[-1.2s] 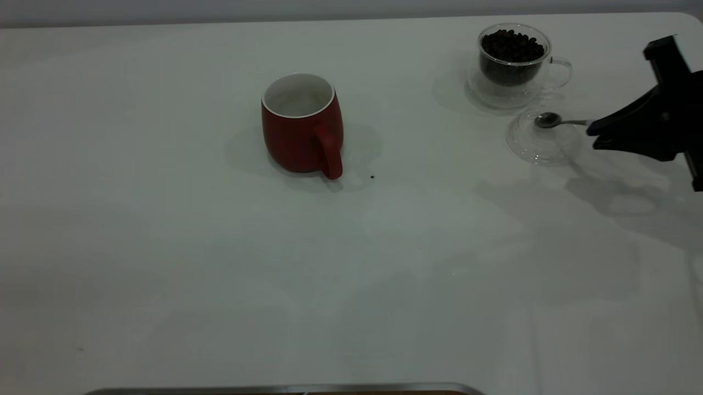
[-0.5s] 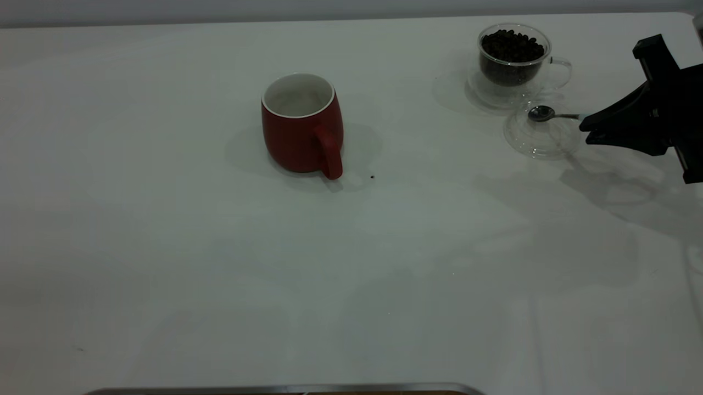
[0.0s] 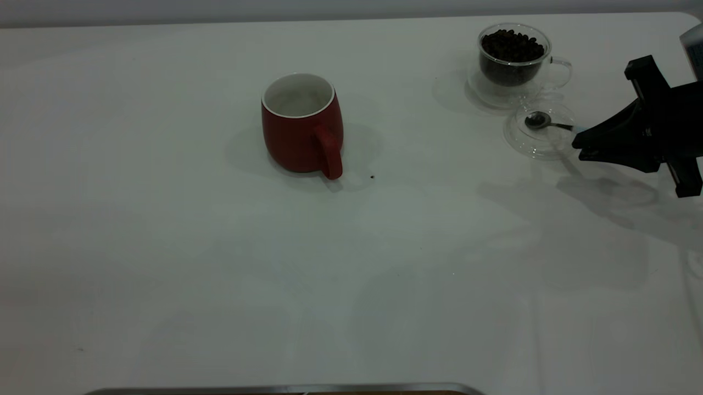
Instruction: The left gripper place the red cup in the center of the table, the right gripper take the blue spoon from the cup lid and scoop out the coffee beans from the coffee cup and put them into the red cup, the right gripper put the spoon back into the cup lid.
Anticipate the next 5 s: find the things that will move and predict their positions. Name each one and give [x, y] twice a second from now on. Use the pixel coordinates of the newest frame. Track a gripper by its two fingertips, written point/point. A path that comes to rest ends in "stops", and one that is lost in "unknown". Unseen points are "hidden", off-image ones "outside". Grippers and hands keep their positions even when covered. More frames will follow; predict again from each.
blue-handled spoon: [565, 127] [555, 126] [552, 128] [552, 132] stops
robot's right gripper: [579, 146]/[583, 152] [572, 149]/[575, 155] [568, 143]/[577, 160] [565, 143]/[578, 169] [582, 149]/[609, 181] outside outside outside outside outside outside

